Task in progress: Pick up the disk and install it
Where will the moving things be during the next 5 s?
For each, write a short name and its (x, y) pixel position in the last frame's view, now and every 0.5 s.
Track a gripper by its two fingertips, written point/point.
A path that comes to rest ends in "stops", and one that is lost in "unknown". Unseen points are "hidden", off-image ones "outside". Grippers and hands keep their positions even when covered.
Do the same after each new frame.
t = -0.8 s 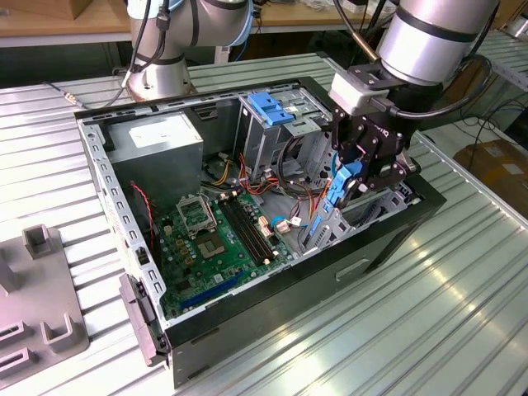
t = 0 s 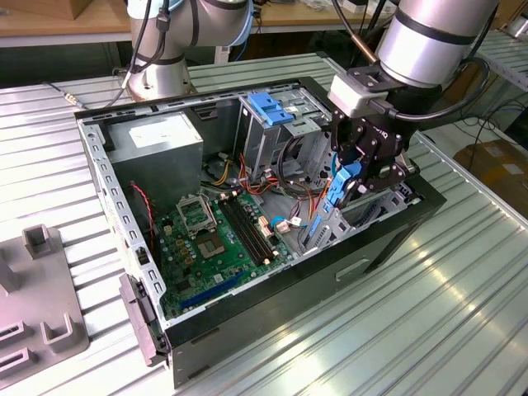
hard disk in blue caddy: (346, 200) (345, 204) (343, 208) (342, 211) (341, 215) stops
gripper: (343, 182)/(355, 195) (342, 180)/(356, 197) (341, 180)/(357, 197) (345, 186)/(352, 193) (348, 189)/(349, 189) (348, 189)/(348, 189) (348, 189)/(348, 189) (349, 189)/(349, 189) (351, 188)/(351, 188) (361, 184)/(361, 184) (372, 179)/(372, 179)

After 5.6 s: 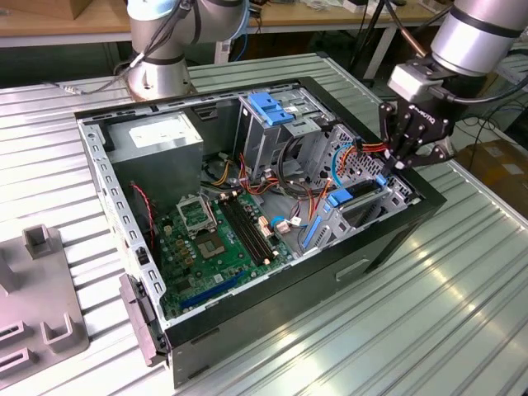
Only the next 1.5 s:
gripper: (388, 172)/(388, 172) (396, 169)/(396, 169) (397, 169)/(397, 169) (399, 165)/(399, 165)

